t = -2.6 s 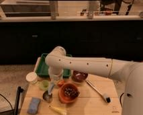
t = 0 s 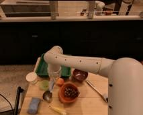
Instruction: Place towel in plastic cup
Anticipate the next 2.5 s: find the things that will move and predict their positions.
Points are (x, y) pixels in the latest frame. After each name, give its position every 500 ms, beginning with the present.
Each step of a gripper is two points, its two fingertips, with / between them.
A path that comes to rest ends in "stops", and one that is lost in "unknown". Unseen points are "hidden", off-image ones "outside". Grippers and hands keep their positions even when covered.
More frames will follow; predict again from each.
small blue-gray towel: (52, 85) (48, 85) (45, 84) (43, 84) (42, 85) (42, 86)
robot's right gripper: (54, 82)/(53, 81) (50, 81)/(50, 81) (47, 81)/(46, 80) (46, 80)/(44, 79) (49, 83)/(39, 78) (51, 84)/(37, 78)

